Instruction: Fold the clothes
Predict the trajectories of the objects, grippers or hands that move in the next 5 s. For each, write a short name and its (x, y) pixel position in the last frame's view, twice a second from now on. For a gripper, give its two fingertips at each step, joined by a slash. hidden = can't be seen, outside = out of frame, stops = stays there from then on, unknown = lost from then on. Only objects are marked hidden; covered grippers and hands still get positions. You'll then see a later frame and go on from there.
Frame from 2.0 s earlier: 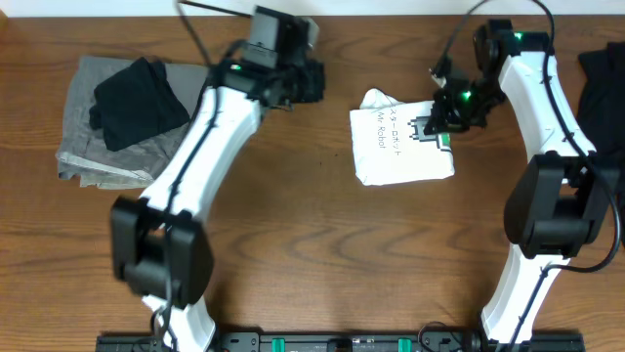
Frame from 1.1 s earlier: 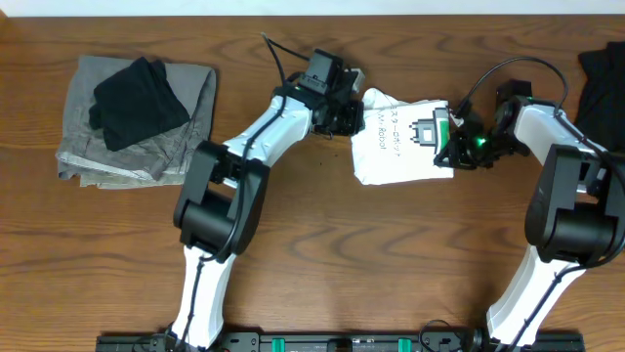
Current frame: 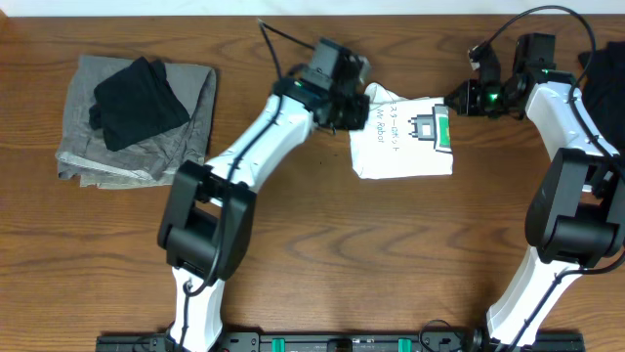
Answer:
white folded robot-print T-shirt: (400, 136) (400, 136) (400, 137) (400, 137) (400, 136) (399, 135) (399, 135) (400, 135) (401, 136) (393, 136) (371, 137)
robot's left gripper: (369, 121)/(370, 121) (379, 155)/(380, 155) (379, 157)/(380, 157) (382, 99)/(387, 101) (380, 110)/(384, 112) (377, 51)/(390, 57) (357, 92)/(381, 103) (351, 114)/(375, 124) (352, 125)/(374, 130) (360, 129)/(361, 129) (297, 126)/(327, 131)
robot's right gripper: (445, 98)/(445, 98) (440, 109)/(440, 109) (439, 100)/(439, 100) (437, 119)/(437, 119) (435, 155)/(435, 155) (436, 135)/(447, 138) (470, 114)/(511, 122) (483, 113)/(527, 120) stops

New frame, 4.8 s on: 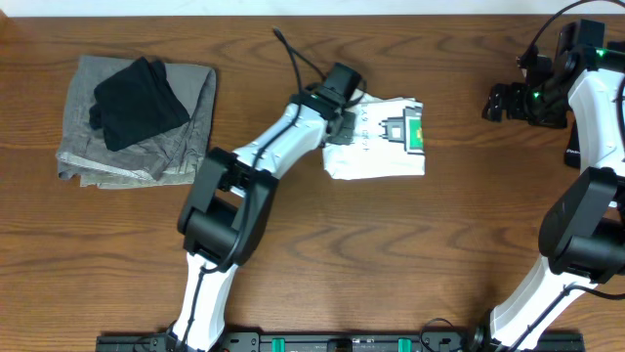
white folded robot-print T-shirt: (373, 137) (367, 137) (365, 137) (365, 137) (362, 135) (356, 128) (353, 124) (353, 125) (339, 143) (322, 153) (315, 152)
robot's left gripper: (324, 127)/(335, 129) (296, 124)/(333, 127) (318, 142)/(352, 140) (341, 171)/(352, 172) (320, 170)/(332, 171) (279, 111)/(293, 109) (315, 88)/(316, 88) (388, 93)/(390, 93) (373, 161)/(376, 161) (336, 156)/(339, 157) (375, 139)/(378, 140)

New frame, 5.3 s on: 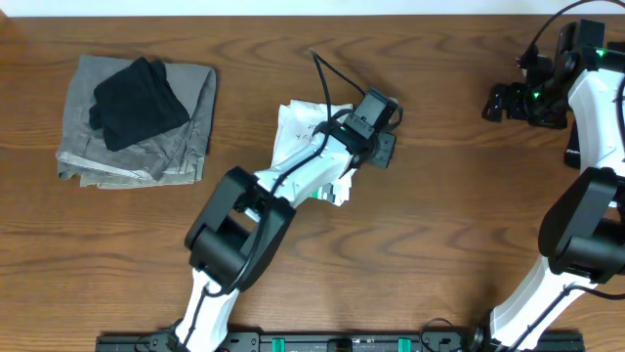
white folded robot-print T-shirt: (314, 152) (311, 149) (311, 149) (311, 149) (311, 149) (311, 149) (311, 148) (311, 148) (306, 141) (294, 124) (243, 93)
robot's left gripper: (378, 142)/(380, 143) (351, 127)/(353, 128) (347, 113)/(360, 116) (339, 120)/(352, 123) (302, 132)/(338, 136) (268, 154)/(304, 154) (265, 168)/(301, 169) (274, 172)/(297, 172) (285, 168)/(286, 169) (266, 139)/(267, 140) (231, 95)/(233, 96)

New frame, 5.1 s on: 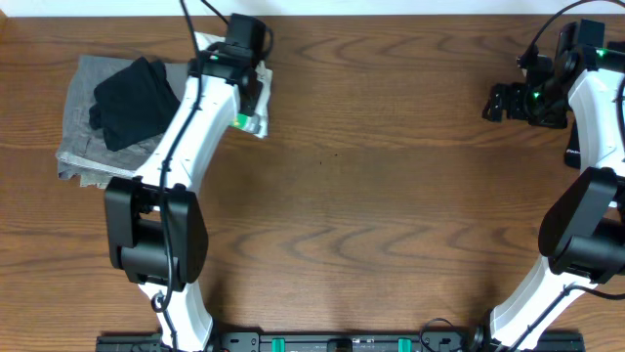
white folded robot-print T-shirt: (231, 86) (178, 60) (124, 34) (84, 29) (41, 70) (66, 78) (91, 86) (106, 91) (116, 95) stops
robot's left gripper: (221, 91)/(223, 92) (165, 25)/(167, 26) (88, 34)/(91, 35) (50, 38)/(54, 38) (19, 69)/(21, 68) (66, 88)/(68, 86) (92, 91)/(93, 89) (119, 96)/(120, 94) (127, 121)/(134, 106) (73, 106)/(100, 74) (106, 86)/(107, 85)

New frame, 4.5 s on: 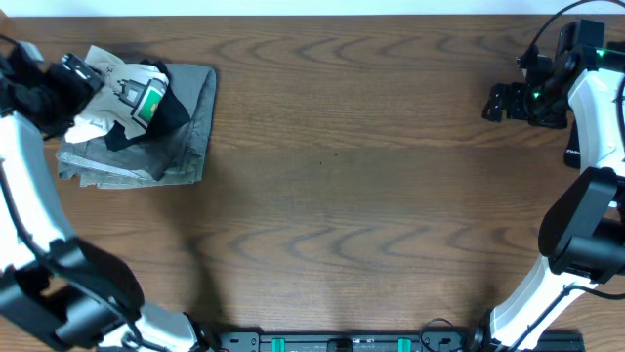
robot's left gripper: (73, 106)/(100, 74) (106, 86)/(107, 85) (117, 125)/(117, 124) (117, 87)/(117, 86) (149, 61)/(150, 61) (163, 75)/(163, 75) (94, 37)/(94, 36) (106, 77)/(106, 76) (84, 18)/(86, 16) (179, 58)/(188, 48) (175, 79)/(204, 47)

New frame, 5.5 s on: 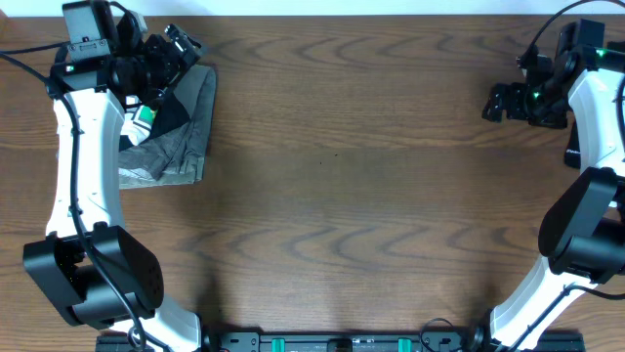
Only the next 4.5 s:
robot's right gripper: (484, 114)/(528, 120) (484, 114)/(528, 120) (484, 112)/(529, 118) (497, 74)/(559, 69) (521, 156)/(612, 132) (480, 225)/(551, 205) (450, 198)/(510, 181) (445, 196)/(500, 186) (443, 200)/(496, 192) (443, 200)/(496, 192)

